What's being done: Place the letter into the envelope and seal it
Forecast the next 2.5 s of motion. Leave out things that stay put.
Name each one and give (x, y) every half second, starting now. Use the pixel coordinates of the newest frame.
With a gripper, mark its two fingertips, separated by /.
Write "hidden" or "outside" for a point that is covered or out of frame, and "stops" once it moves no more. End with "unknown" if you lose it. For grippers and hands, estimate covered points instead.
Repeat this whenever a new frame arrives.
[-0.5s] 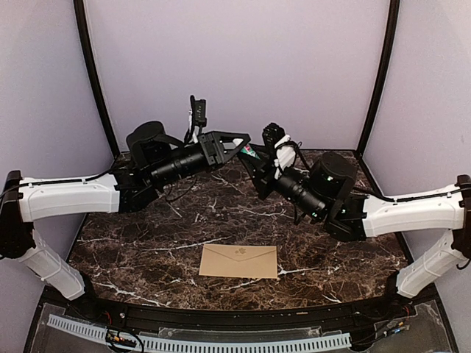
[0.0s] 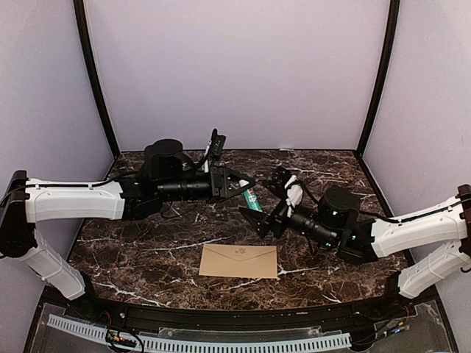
green and white glue stick: (250, 197) (203, 228) (189, 246) (186, 255) stops
robot's left gripper: (250, 183)/(253, 181) (200, 213)/(206, 212) (185, 243)/(191, 243) (184, 241)/(199, 241) (171, 197)/(195, 196) (124, 162)/(155, 159)
robot's right gripper: (240, 209)/(262, 183) (258, 211)/(286, 195) (269, 214)/(297, 200) (280, 210)/(308, 198) (296, 183)/(325, 176) (316, 159)/(346, 156)

